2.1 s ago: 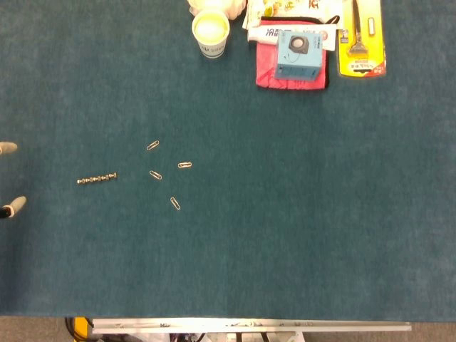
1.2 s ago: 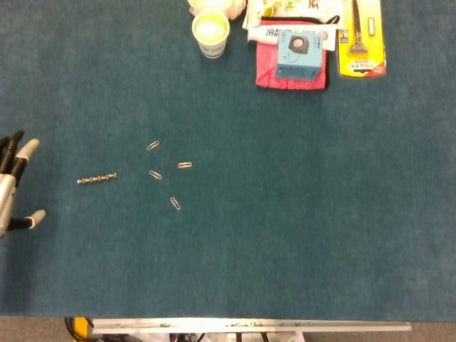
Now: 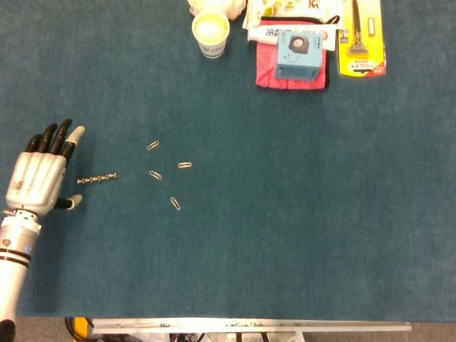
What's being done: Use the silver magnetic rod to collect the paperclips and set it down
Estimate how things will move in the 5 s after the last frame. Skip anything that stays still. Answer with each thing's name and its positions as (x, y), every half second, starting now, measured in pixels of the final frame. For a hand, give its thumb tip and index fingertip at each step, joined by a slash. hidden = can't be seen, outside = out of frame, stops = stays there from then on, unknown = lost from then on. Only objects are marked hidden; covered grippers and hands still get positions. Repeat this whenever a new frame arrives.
five-fingered robot hand: (81, 197)/(83, 128) (84, 191)/(87, 123) (92, 190)/(95, 122) (89, 185)/(91, 118) (87, 181)/(88, 114) (90, 186)/(94, 121) (87, 192)/(93, 146) (82, 184)/(84, 163) (79, 181)/(80, 167) (81, 179)/(82, 167) (83, 179)/(82, 169)

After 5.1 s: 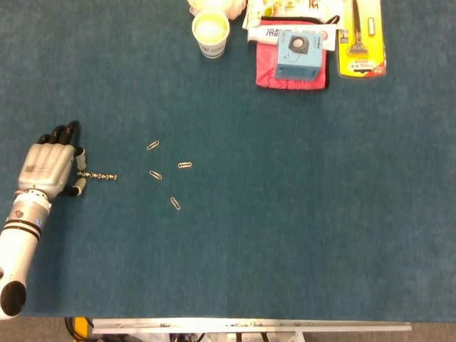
silver magnetic rod: (98, 175) (97, 172) (98, 170) (102, 171) (107, 172) (110, 172) (114, 167) (120, 161) (130, 156) (139, 157) (145, 170)
metal paperclip: (152, 145) (152, 145) (152, 145) (152, 145) (152, 145) (152, 145) (152, 145) (152, 145) (151, 145) (155, 148) (162, 161)
five-fingered robot hand: (84, 179)/(83, 170) (83, 178)/(81, 172) (85, 178)/(81, 173) (89, 179)/(85, 173) (94, 180)/(90, 174) (98, 180)/(94, 173) (103, 175)/(100, 169) (110, 168)/(106, 162) (119, 163)/(116, 157) (128, 165)/(125, 159) (134, 179)/(131, 172)

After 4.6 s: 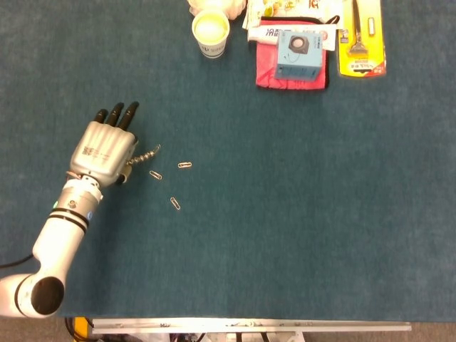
silver magnetic rod: (140, 158) (146, 173) (149, 181) (151, 179) (156, 174) (165, 172) (172, 172) (174, 171) (165, 170) (117, 175) (82, 190)
metal paperclip: (157, 149) (163, 164) (166, 171) (167, 169) (172, 165) (181, 163) (187, 164) (190, 164) (181, 161) (134, 162) (97, 183)
metal paperclip: (155, 175) (155, 175) (156, 175) (158, 171) (163, 166) (171, 165) (177, 165) (179, 164) (171, 161) (124, 164) (86, 181)
metal paperclip: (185, 165) (185, 165) (185, 165) (185, 165) (185, 165) (185, 165) (185, 165) (186, 165) (178, 164) (130, 166) (92, 186)
five-fingered robot hand: (130, 167)/(126, 160) (135, 181)/(132, 175) (139, 189)/(135, 182) (141, 187)/(137, 180) (145, 182)/(142, 176) (154, 180)/(151, 174) (161, 181)/(157, 174) (162, 180)/(160, 174) (153, 179)/(150, 172) (107, 185)/(103, 179) (71, 197)/(68, 189)

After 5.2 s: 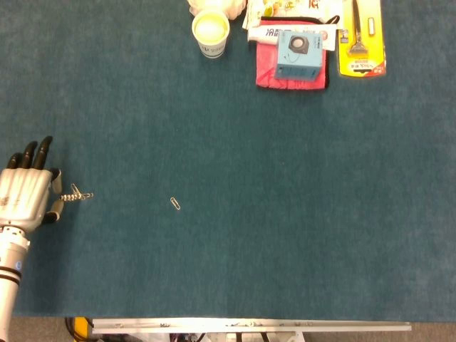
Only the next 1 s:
silver magnetic rod: (73, 197) (61, 212) (59, 212)
metal paperclip: (88, 195) (77, 200) (74, 199)
metal paperclip: (82, 197) (75, 197) (73, 198)
five-fingered robot hand: (61, 201)/(58, 192) (37, 200)/(38, 161) (26, 197)/(25, 175)

